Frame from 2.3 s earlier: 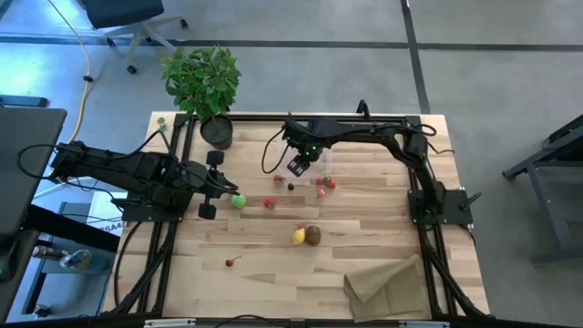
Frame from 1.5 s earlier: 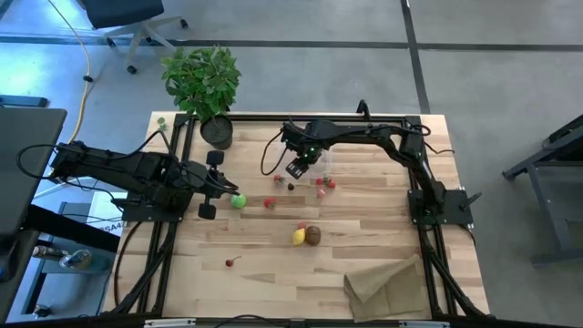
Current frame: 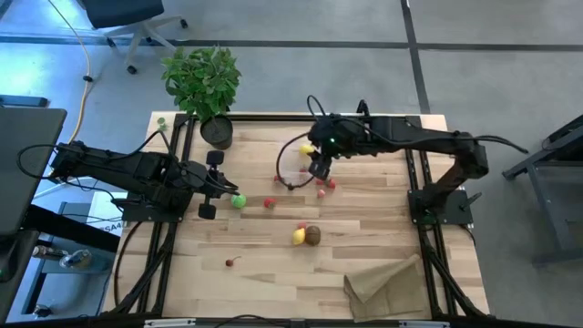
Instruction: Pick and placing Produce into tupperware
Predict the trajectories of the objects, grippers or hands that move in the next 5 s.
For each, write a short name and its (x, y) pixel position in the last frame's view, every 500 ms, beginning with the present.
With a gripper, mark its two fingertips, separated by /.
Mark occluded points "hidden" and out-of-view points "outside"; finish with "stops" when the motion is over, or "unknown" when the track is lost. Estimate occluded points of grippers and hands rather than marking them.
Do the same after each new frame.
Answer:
red strawberry: (331, 184) (331, 184) (331, 184) (331, 184) (331, 184) (331, 184) (331, 184) (331, 183) (328, 186) (321, 183) (311, 169)
robot's right gripper: (309, 155)/(314, 144) (332, 181)/(336, 171) (338, 188)/(344, 180) (333, 194)/(337, 182) (327, 188)/(333, 178) (327, 188)/(333, 178) (327, 188)/(333, 178) (327, 187)/(332, 181) (327, 187)/(330, 181) (321, 196)/(324, 190) (310, 175)/(312, 168)

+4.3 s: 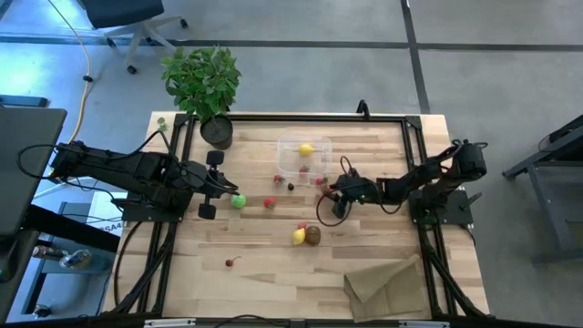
red strawberry: (325, 189) (315, 175) (305, 161) (300, 157) (298, 161) (298, 164) stops
robot's right gripper: (324, 194)/(326, 188) (317, 186)/(319, 180) (303, 165)/(306, 158) (298, 164)/(300, 158) (298, 168)/(300, 163) (296, 170)/(300, 163) (294, 162)/(297, 154) (309, 155)/(312, 147) (327, 181)/(329, 174) (330, 189)/(333, 182) (328, 187)/(331, 181)

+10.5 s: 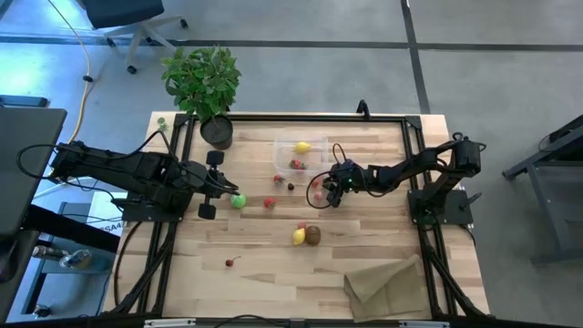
small dark red berry: (324, 179) (324, 179) (324, 179) (324, 179) (319, 170) hidden hidden hidden (303, 160) stops
robot's right gripper: (323, 186)/(326, 180) (324, 184)/(326, 179) (325, 182)/(326, 180) (323, 183)/(325, 181) (319, 176)/(320, 173) (313, 152)/(314, 150) (309, 161)/(310, 159) (308, 161)/(310, 158) (306, 160)/(308, 156) (307, 145)/(309, 139) (320, 171)/(320, 165)

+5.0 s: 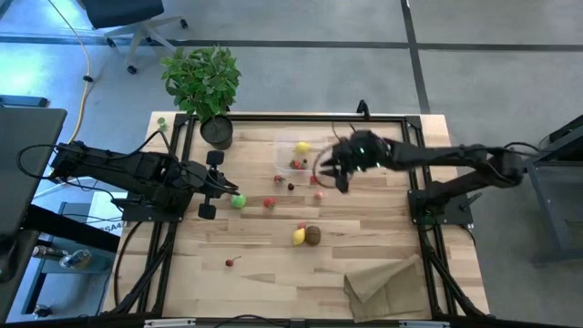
pink berry: (318, 195) (318, 195) (318, 195) (318, 195) (318, 195) (318, 195) (318, 195) (318, 195) (318, 195) (315, 184) (304, 156)
robot's right gripper: (320, 171)/(320, 165) (327, 189)/(327, 182) (321, 198)/(320, 188) (318, 201)/(318, 191) (316, 201)/(316, 191) (314, 201)/(314, 191) (315, 200)/(316, 192) (316, 199)/(317, 192) (316, 198)/(316, 193) (308, 193)/(308, 188) (299, 159)/(301, 153)

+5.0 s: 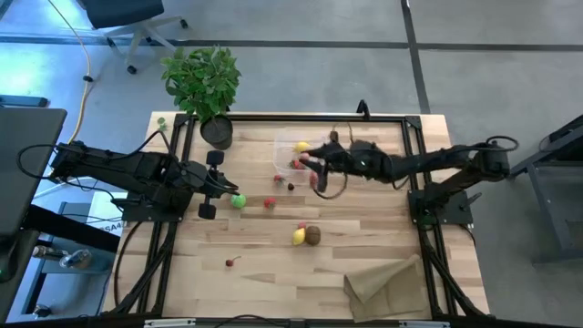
pink berry: (304, 156) hidden hidden hidden hidden (312, 166) stops
robot's right gripper: (299, 159)/(301, 153) (301, 151)/(304, 147) (309, 159)/(312, 156) (310, 161)/(313, 157) (309, 162)/(313, 157) (303, 152)/(307, 146) (301, 150)/(303, 142) (317, 183)/(318, 175) (319, 194)/(320, 186) (312, 187)/(314, 179) (313, 182)/(316, 175)

